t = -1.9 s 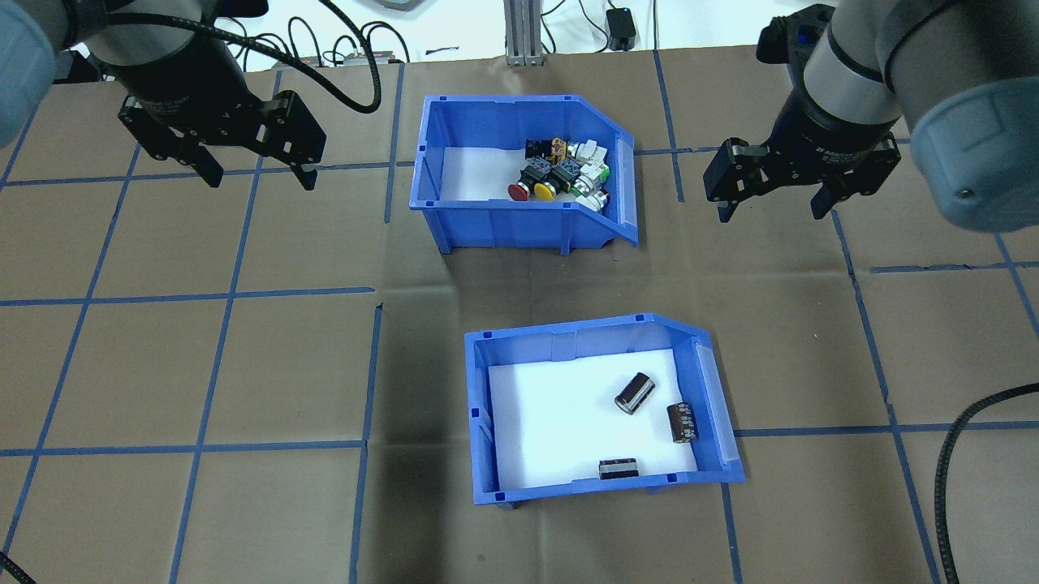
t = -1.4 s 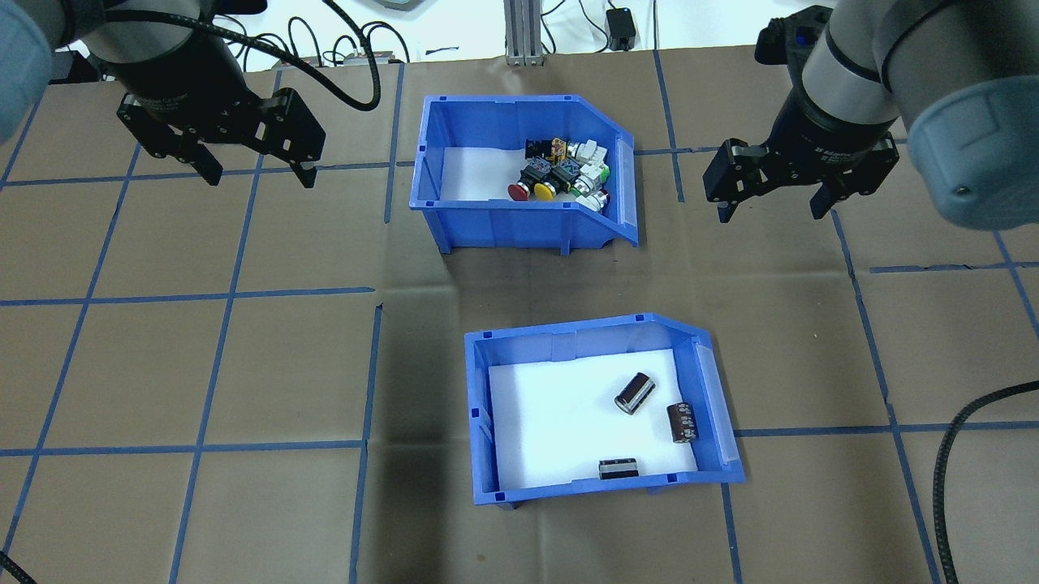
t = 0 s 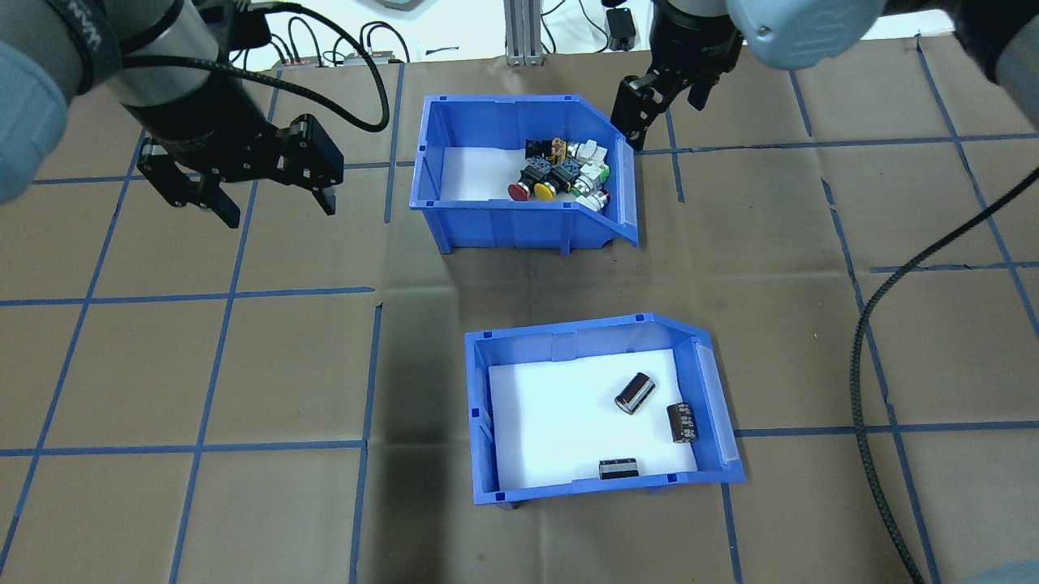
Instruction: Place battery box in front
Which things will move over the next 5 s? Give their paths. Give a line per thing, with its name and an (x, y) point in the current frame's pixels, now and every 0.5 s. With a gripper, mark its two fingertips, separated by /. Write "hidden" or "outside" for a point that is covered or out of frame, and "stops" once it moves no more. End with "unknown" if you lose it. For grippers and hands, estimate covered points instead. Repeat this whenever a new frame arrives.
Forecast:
blue bin with black batteries: (599, 409) (599, 409) (599, 409) (599, 409) (599, 409) (599, 409) (599, 409) (599, 409) (596, 404) (569, 367) (507, 299)
blue bin with colourful push buttons: (524, 174) (524, 174) (524, 174) (524, 174) (524, 172) (532, 154) (576, 111) (722, 87) (853, 85) (884, 146) (886, 193)
robot's left gripper: (241, 222)/(329, 210) (314, 346)/(388, 292) (375, 429)/(422, 355) (453, 496)/(467, 411) (524, 529)/(521, 445) (552, 526)/(543, 446) (572, 526)/(564, 457) (581, 516)/(574, 462) (587, 484)/(587, 484) (569, 452)/(569, 452) (497, 375)/(497, 375)
robot's right gripper: (633, 144)/(690, 106) (557, 149)/(589, 96) (511, 180)/(521, 124) (486, 222)/(492, 171) (493, 215)/(494, 203) (506, 190)/(506, 190) (554, 141)/(554, 141) (706, 93)/(706, 93) (861, 115)/(861, 115) (907, 208)/(907, 208) (915, 251)/(915, 251)

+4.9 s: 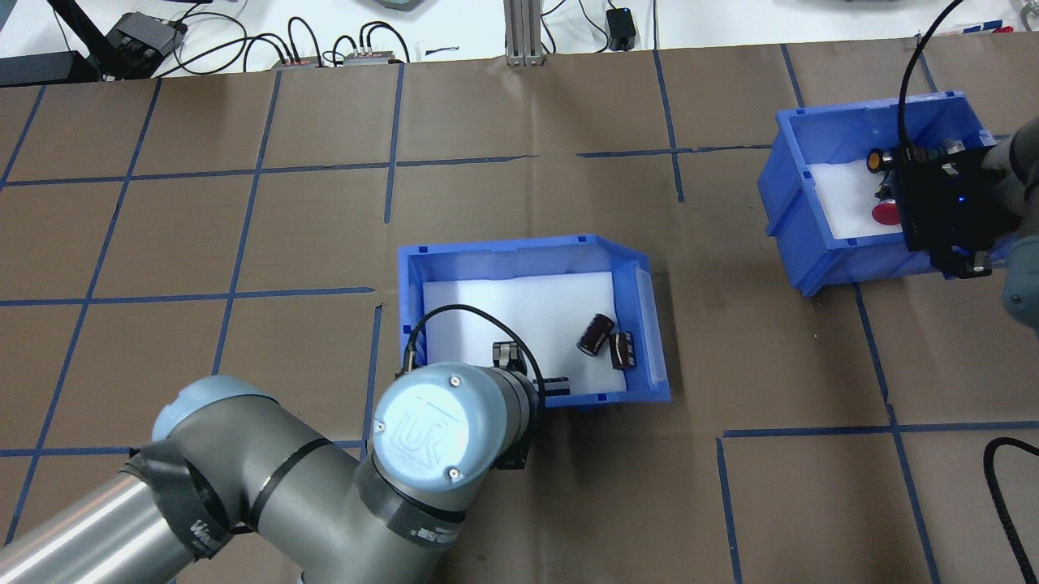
blue bin with black batteries: (531, 323) (445, 238) (426, 164) (502, 161) (541, 159) (550, 177) stops
blue bin with colourful push buttons: (886, 191) (885, 199) (881, 208) (878, 217) (866, 250) (841, 297) (794, 311) (742, 331) (693, 348) (651, 353) (615, 354)
robot's left gripper: (522, 400)/(522, 400) (435, 310)/(435, 310) (416, 220)/(416, 220) (495, 213)/(495, 210) (535, 215)/(534, 202) (534, 237)/(535, 177) (525, 227)/(526, 165) (429, 225)/(455, 159) (287, 251)/(364, 206) (259, 217)/(344, 221) (258, 209)/(339, 223)
robot's right gripper: (914, 247)/(914, 247) (913, 255)/(913, 255) (910, 263)/(910, 263) (907, 270)/(907, 270) (895, 305)/(895, 305) (863, 357)/(863, 357) (808, 373)/(808, 373) (744, 396)/(744, 396) (690, 418)/(690, 418) (640, 424)/(640, 424) (591, 427)/(591, 427)

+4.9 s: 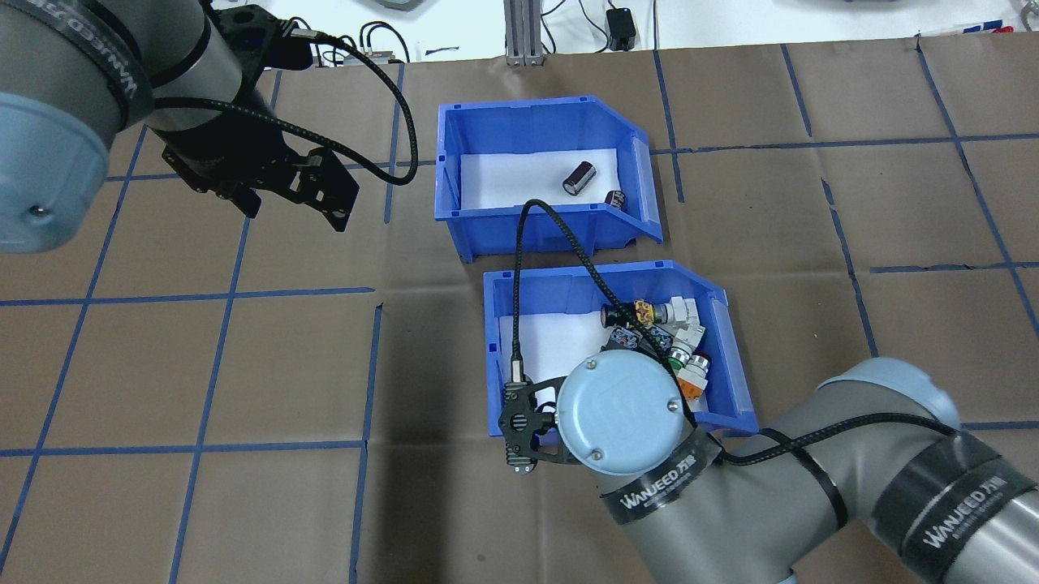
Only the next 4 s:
blue bin with colourful push buttons: (617, 352) (610, 358) (605, 367) stops
robot's left gripper: (259, 210)/(340, 223) (250, 212)/(332, 225) (223, 236)/(305, 244) (216, 247)/(299, 254) (214, 244)/(297, 251) (215, 243)/(298, 250) stops
robot's right gripper: (600, 426)/(600, 426) (586, 430)/(586, 430) (587, 475)/(586, 398) (605, 450)/(596, 373) (666, 396)/(671, 316) (715, 330)/(766, 269) (740, 239)/(823, 220) (732, 192)/(820, 197) (726, 168)/(811, 175)

